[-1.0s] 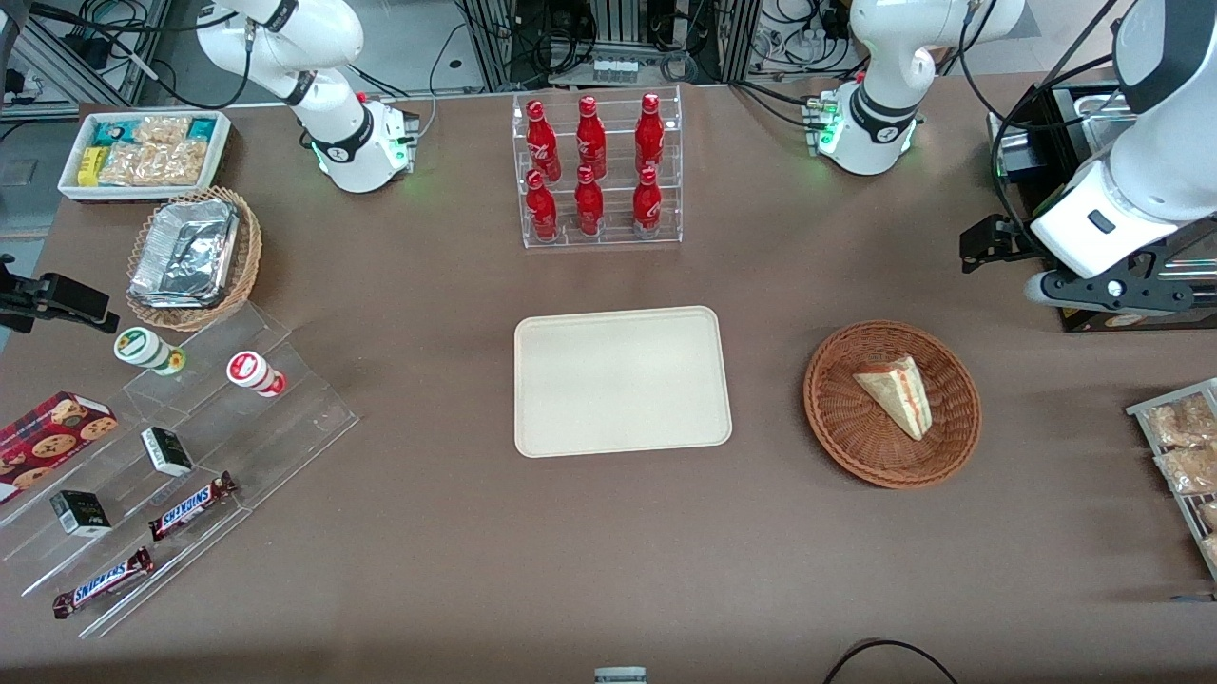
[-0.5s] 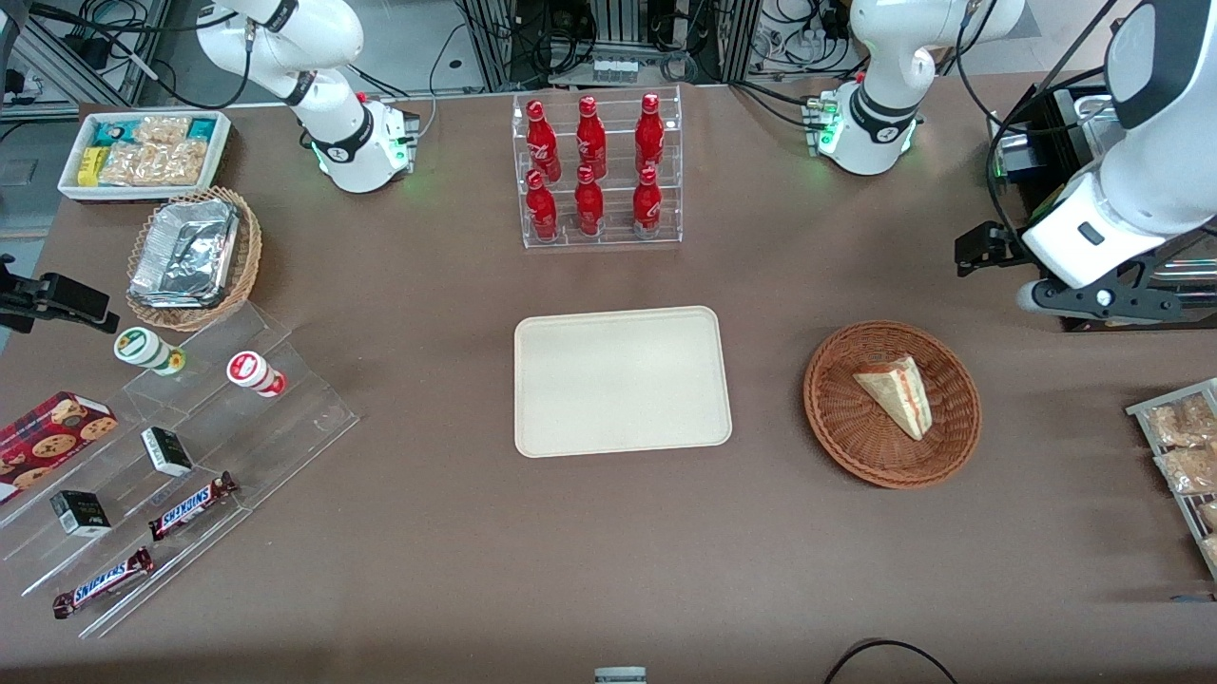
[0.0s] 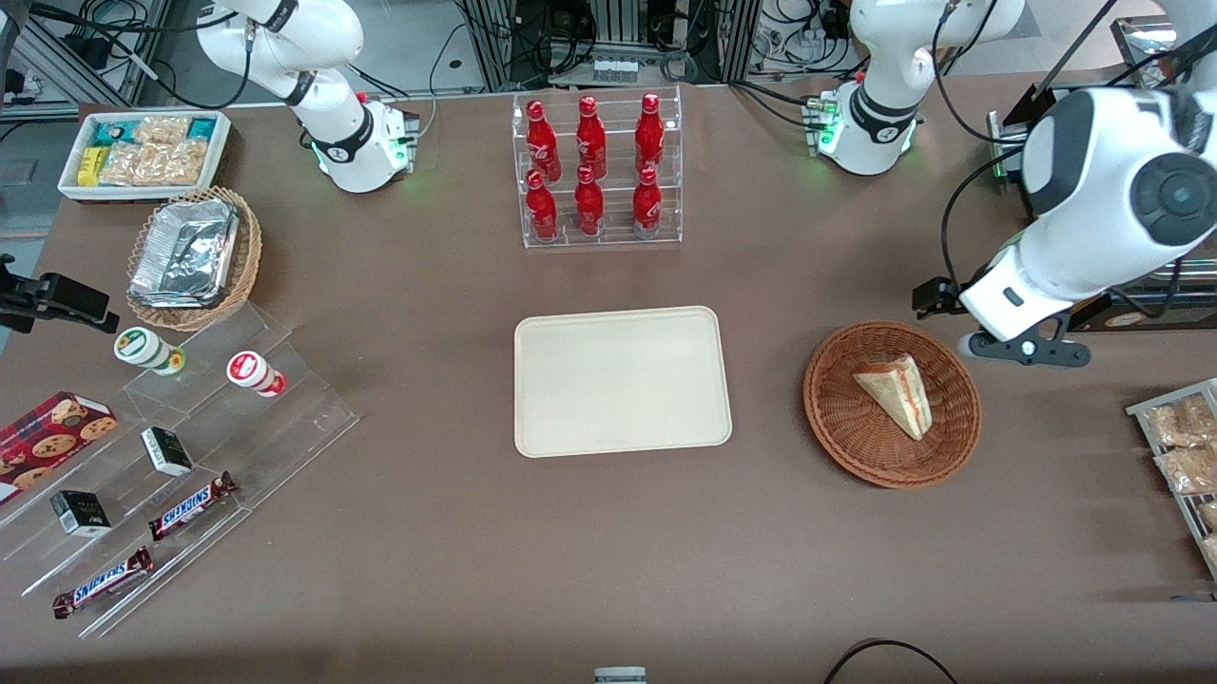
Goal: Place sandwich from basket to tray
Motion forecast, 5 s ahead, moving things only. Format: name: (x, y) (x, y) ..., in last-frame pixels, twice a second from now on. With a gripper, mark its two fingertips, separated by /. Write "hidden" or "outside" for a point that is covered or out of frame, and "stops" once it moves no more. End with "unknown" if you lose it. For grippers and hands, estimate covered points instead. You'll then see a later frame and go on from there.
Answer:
triangular sandwich: (898, 393) (898, 393) (898, 393) (898, 394) (898, 396) (899, 398) (900, 401) (892, 404) (830, 399) (768, 394) (697, 389)
gripper: (922, 314)/(987, 321) (895, 333)/(954, 340) (894, 345)/(950, 335) (897, 361)/(937, 329) (888, 375)/(925, 342) (879, 387)/(914, 355) (883, 391)/(913, 362) (894, 386)/(905, 375) (889, 374)/(896, 369) (787, 357)/(795, 354) (689, 360)/(697, 357)

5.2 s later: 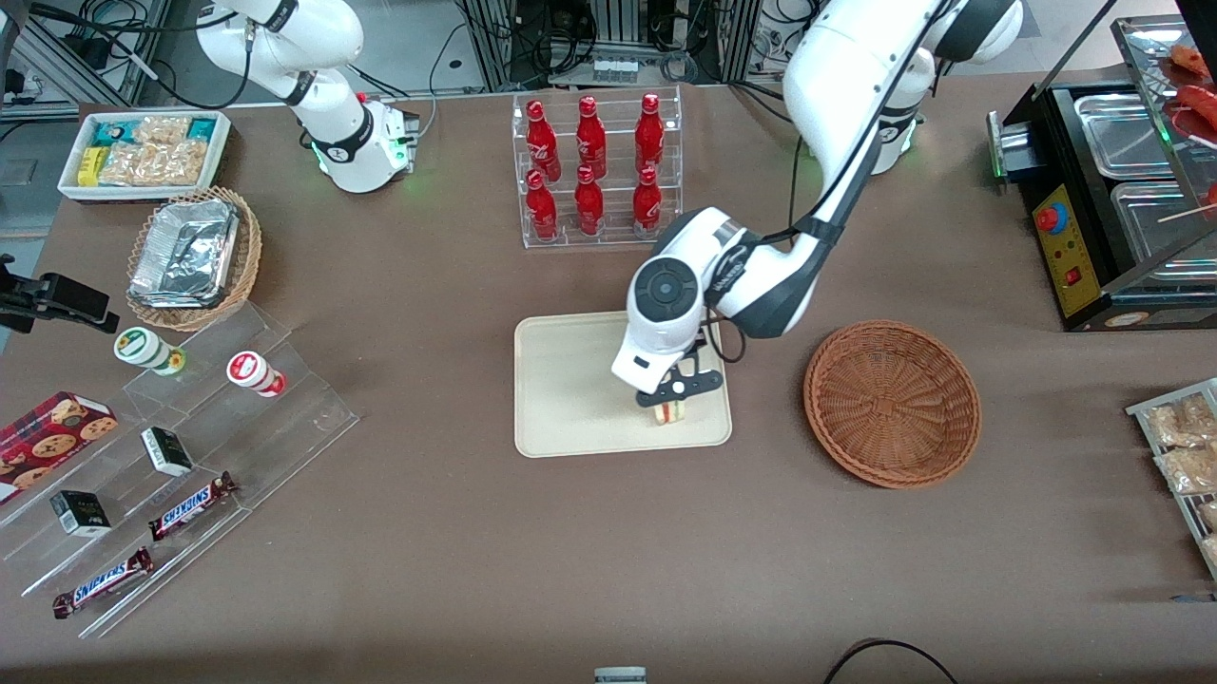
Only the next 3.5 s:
triangular sandwich: (664, 388) (629, 378) stops
gripper: (659, 361)/(667, 359) (622, 355)/(630, 353) (622, 359)/(630, 356) (605, 368)/(636, 356) (612, 359)/(666, 341) (713, 379)/(772, 362) (832, 338)/(899, 337) (925, 293)/(997, 303)

